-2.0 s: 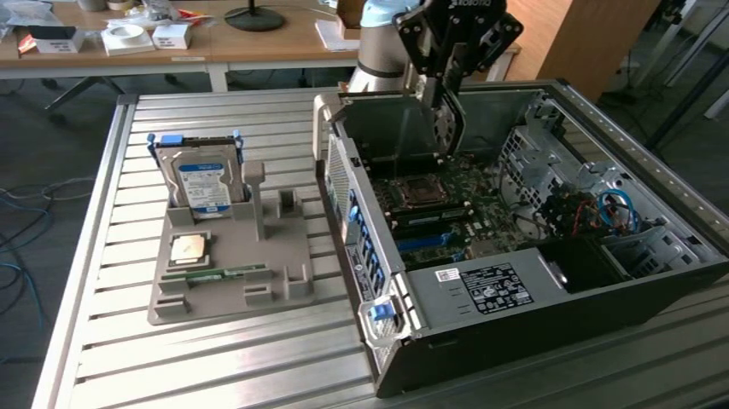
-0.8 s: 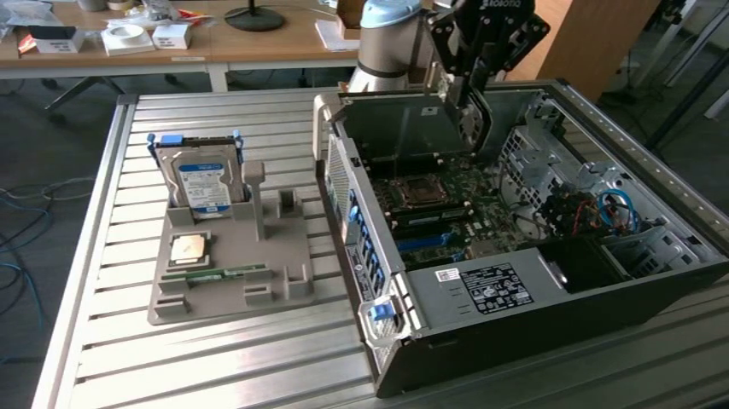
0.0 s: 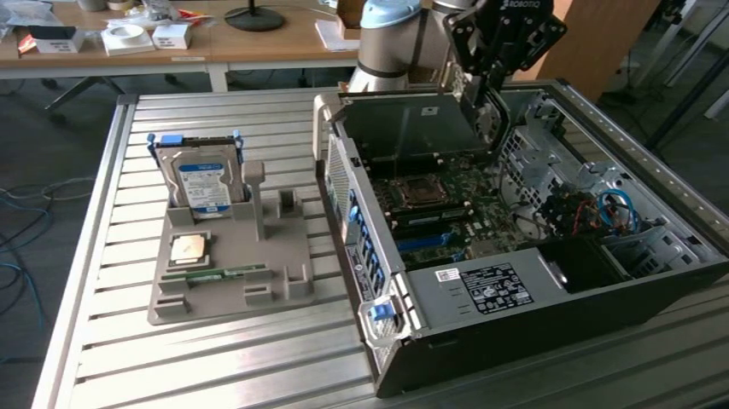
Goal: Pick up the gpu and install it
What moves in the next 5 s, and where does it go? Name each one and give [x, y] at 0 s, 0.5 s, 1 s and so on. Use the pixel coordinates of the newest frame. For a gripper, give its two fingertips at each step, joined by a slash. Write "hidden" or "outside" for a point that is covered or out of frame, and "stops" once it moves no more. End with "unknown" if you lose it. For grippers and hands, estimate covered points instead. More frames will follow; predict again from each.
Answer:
graphics card: [483, 109] [492, 108] [500, 106] [509, 106] [515, 104] [519, 103] stops
gripper: [486, 99]/[473, 99] [495, 98]/[483, 99] [504, 97]/[492, 98] [513, 97]/[501, 97] [521, 96]/[509, 97] [527, 95]/[515, 96] stops

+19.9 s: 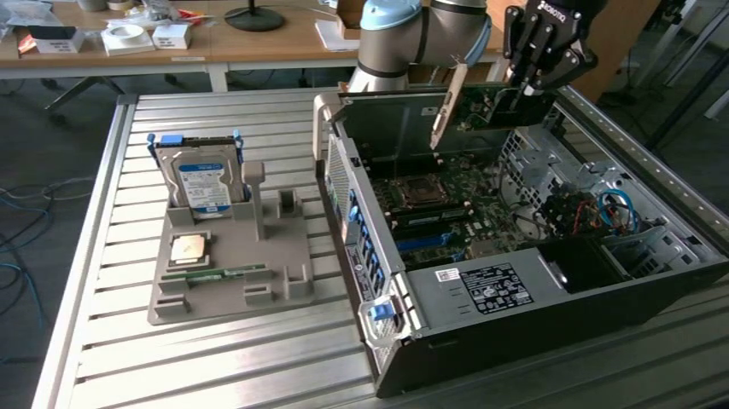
graphics card: [498, 108] [498, 108] [497, 110] [496, 112] [495, 113] [493, 115] [492, 116] [490, 117] [485, 118] [480, 119] [475, 119]
gripper: [510, 98]/[517, 106] [510, 99]/[517, 106] [510, 100]/[517, 107] [509, 102]/[516, 109] [507, 104]/[514, 112] [505, 107]/[512, 115] [505, 108]/[512, 116] [504, 108]/[511, 116] [501, 109]/[508, 116] [496, 109]/[503, 117] [491, 109]/[498, 117]

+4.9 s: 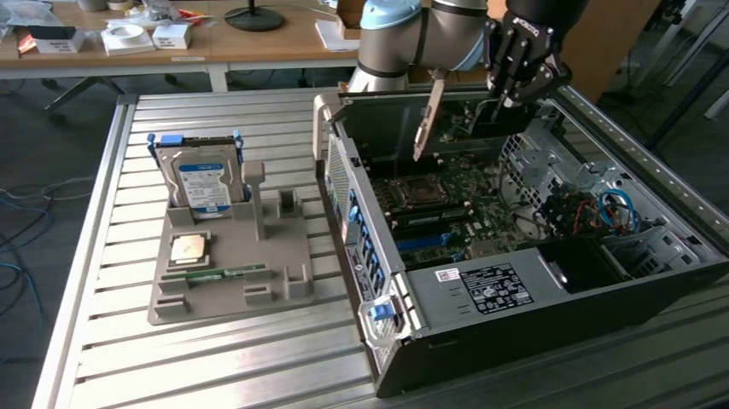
graphics card: [475, 119] [474, 120] [472, 120] [471, 120] [469, 124] [467, 129] [464, 134] [462, 139] [460, 144] [457, 149] [455, 154]
gripper: [492, 109]/[499, 117] [488, 110]/[495, 117] [486, 110]/[493, 118] [486, 110]/[493, 118] [485, 112]/[492, 120] [482, 118]/[489, 125] [478, 124]/[484, 131] [475, 130]/[481, 137] [473, 134]/[479, 142] [471, 140]/[476, 148] [468, 145]/[474, 153]

